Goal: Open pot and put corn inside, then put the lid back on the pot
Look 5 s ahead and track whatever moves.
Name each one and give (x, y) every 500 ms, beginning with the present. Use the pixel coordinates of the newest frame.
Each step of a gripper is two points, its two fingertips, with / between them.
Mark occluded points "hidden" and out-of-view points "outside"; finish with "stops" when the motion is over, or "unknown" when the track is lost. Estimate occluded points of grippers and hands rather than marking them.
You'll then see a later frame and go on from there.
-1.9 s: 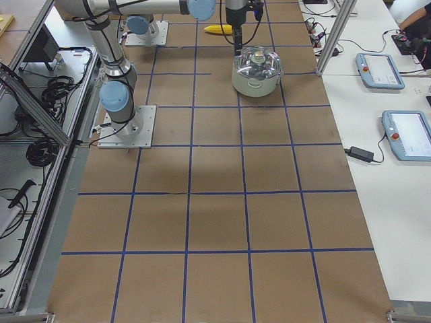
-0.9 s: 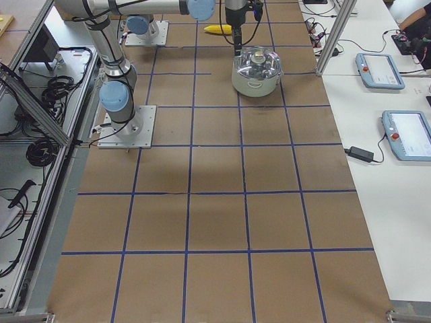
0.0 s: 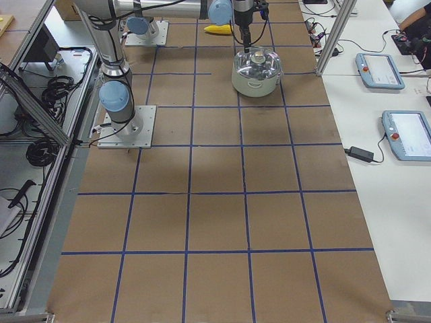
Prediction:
glass pot lid: (257, 62) (257, 62) (257, 62) (257, 62) (257, 62) (257, 62) (257, 62) (257, 62) (257, 62) (260, 58) (265, 58)
robot's right gripper: (244, 40)/(247, 53) (247, 47)/(251, 59) (249, 45)/(254, 57) (250, 48)/(255, 59) (252, 50)/(256, 61) (254, 50)/(259, 61) (255, 51)/(260, 61) (258, 52)/(261, 59) (259, 51)/(262, 57) (261, 49)/(264, 55) (270, 42)/(273, 48)

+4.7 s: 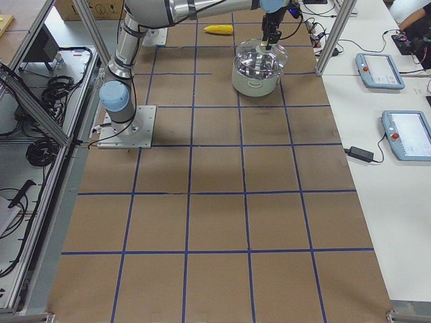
glass pot lid: (262, 55) (268, 61) (273, 66) (278, 71) (280, 73) (282, 76) (288, 77) stops
yellow corn cob: (219, 30) (219, 30) (219, 30) (219, 30) hidden hidden hidden (246, 30) (248, 39) (251, 53) (255, 68)
robot's left gripper: outside outside (226, 6)/(225, 13) (225, 22)/(224, 29) (223, 25)/(222, 31) (225, 25)/(224, 29) (235, 21)/(236, 23) (248, 23)/(248, 26) (260, 37)/(260, 40) (267, 49)/(267, 52) (265, 51)/(265, 59)
robot's right gripper: (264, 44)/(268, 50) (273, 42)/(276, 50) (277, 47)/(280, 55) (281, 58)/(283, 67) (285, 62)/(287, 71) (286, 63)/(288, 72) (293, 64)/(295, 73) stops

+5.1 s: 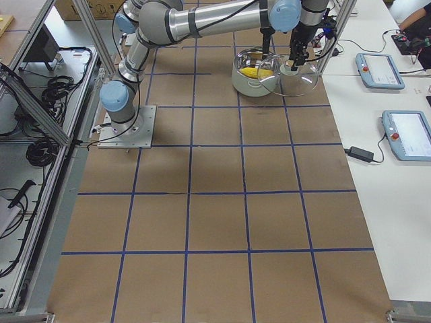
glass pot lid: (288, 75) (286, 69) (284, 64) (279, 60) (274, 58) (267, 60) (264, 60) (262, 60) stops
robot's left gripper: (265, 47)/(265, 57) (260, 20)/(260, 30) outside/(236, 5) outside outside stops
robot's right gripper: (291, 62)/(294, 70) (290, 58)/(292, 66) (287, 52)/(289, 59) (283, 48)/(285, 54) (277, 46)/(279, 52) (270, 48)/(272, 55) (267, 50)/(269, 57) (265, 48)/(266, 54) (263, 49)/(265, 55) stops

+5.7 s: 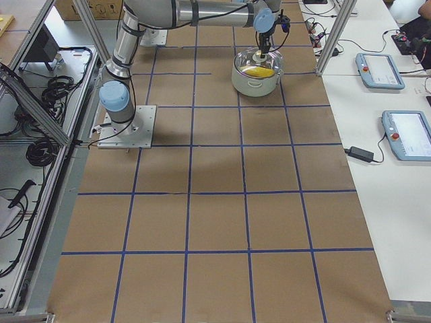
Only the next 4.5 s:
robot's right gripper: (261, 52)/(262, 58) (260, 53)/(261, 59) (259, 51)/(261, 58) (261, 47)/(263, 57) (274, 48)/(278, 59) (265, 37)/(270, 49) (244, 31)/(249, 44) (232, 33)/(236, 47) (224, 37)/(228, 51) (223, 37)/(227, 51)

